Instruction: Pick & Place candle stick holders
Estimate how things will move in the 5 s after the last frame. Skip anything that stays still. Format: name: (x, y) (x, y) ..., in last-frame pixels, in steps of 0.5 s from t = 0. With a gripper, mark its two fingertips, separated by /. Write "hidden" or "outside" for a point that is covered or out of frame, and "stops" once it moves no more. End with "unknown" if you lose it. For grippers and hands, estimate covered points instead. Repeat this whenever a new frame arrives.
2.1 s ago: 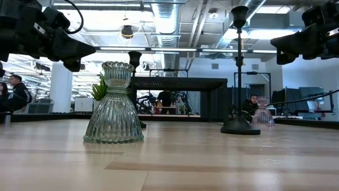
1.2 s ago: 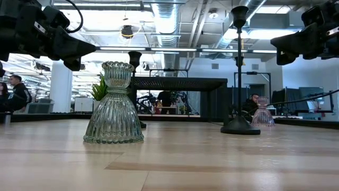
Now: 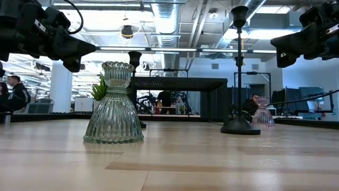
black metal candlestick holder: (239, 89) (239, 89) (239, 89) (239, 89) (239, 89) (239, 89) (239, 89) (239, 89) (239, 89) (236, 80) (229, 46)
robot's left gripper: (94, 49)/(94, 49) (94, 53)/(94, 52) (96, 58)/(96, 57) (97, 54)/(97, 54) stops
robot's right gripper: (272, 43)/(272, 43) (270, 44)/(270, 44) (261, 51)/(261, 51) (256, 50)/(256, 50) (249, 57)/(249, 57) (244, 73)/(251, 74) (235, 81)/(248, 82) (231, 84)/(242, 87) (235, 85)/(237, 86) (236, 76)/(236, 77) (226, 38)/(226, 38)

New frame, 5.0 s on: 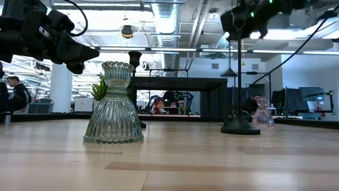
black metal candlestick holder: (229, 46) (202, 44) (196, 52) (197, 52) stops
robot's right gripper: (226, 38)/(226, 38) (200, 36)/(200, 36) (193, 47)/(193, 47) (194, 49)/(194, 49) (195, 52)/(195, 52) (194, 52)/(196, 52) (191, 47)/(197, 49) (217, 25)/(221, 29) (264, 6)/(262, 13) (283, 20)/(283, 20) (279, 38)/(279, 38)

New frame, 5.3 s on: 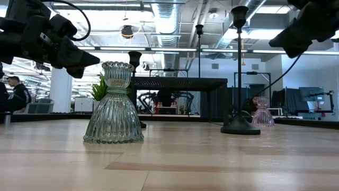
black metal candlestick holder: (240, 71) (240, 71) (240, 71) (240, 71) (241, 68) (231, 40) (216, 26) (208, 31) (203, 39) (204, 47) (204, 47)
robot's right gripper: (272, 43)/(272, 43) (260, 44)/(258, 48) (245, 56)/(240, 67) (233, 66)/(231, 75) (231, 55)/(231, 57) (226, 21)/(226, 21) (211, 4)/(211, 4) (207, 19)/(207, 19) (198, 33)/(198, 33) (199, 41)/(199, 41) (199, 42)/(199, 42)

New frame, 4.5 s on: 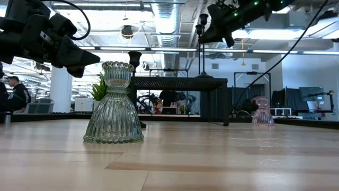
robot's right gripper: (199, 41)/(199, 41) (199, 42)/(199, 42) (198, 43)/(200, 45) (205, 31)/(209, 37) (241, 22)/(243, 31) (274, 53)/(276, 56) (286, 91)/(289, 92) (268, 94)/(278, 96) (259, 101)/(273, 101) (250, 109)/(264, 108) (255, 111)/(263, 110)

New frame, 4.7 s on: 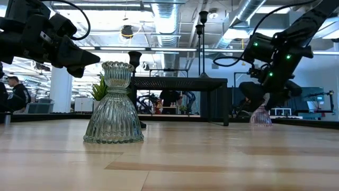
pink glass candlestick holder: (261, 111) (262, 103) (263, 95) (260, 77) (233, 55) (198, 46) (178, 48) (170, 53) (169, 56) (167, 64) (167, 64)
robot's right gripper: (252, 111)/(266, 110) (255, 110)/(261, 109) (260, 103)/(265, 102) (254, 73)/(259, 74) (227, 42)/(231, 47) (190, 37)/(195, 41) (169, 45)/(174, 47) (165, 45)/(171, 48) (165, 55)/(171, 57) (163, 62)/(169, 63) (162, 62)/(170, 64)

